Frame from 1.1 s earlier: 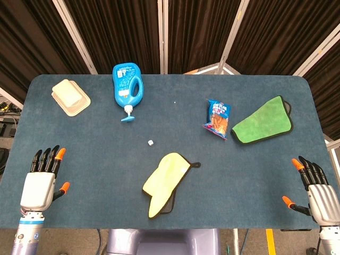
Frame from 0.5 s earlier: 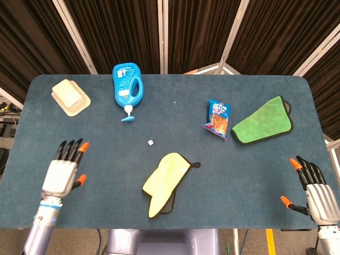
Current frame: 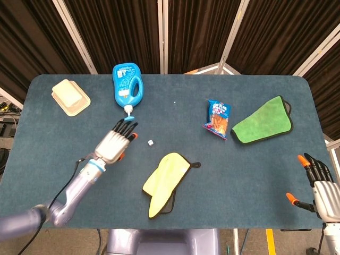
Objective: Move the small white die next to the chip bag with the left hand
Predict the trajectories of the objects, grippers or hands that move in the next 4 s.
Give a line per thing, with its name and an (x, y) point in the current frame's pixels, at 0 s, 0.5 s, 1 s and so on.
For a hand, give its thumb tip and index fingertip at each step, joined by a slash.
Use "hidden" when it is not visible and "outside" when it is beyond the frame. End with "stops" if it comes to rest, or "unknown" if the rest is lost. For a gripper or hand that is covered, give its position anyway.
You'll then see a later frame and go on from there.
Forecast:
small white die: (150, 143) hidden hidden hidden hidden hidden hidden (158, 135) (194, 121)
left robot hand: (123, 155)/(136, 135) (151, 143)/(159, 133) (152, 143)/(160, 137) (150, 144)/(156, 139) (150, 144)/(155, 140) (150, 143)/(156, 139) (150, 141)/(156, 137) (141, 146)/(158, 129) (112, 155)/(126, 125)
right robot hand: (287, 194)/(299, 156) (292, 193)/(305, 155) (292, 192)/(306, 155) (291, 192)/(304, 155) (290, 193)/(303, 155) (289, 194)/(301, 156) (287, 197)/(299, 158) (286, 199)/(297, 160) (289, 196)/(302, 158)

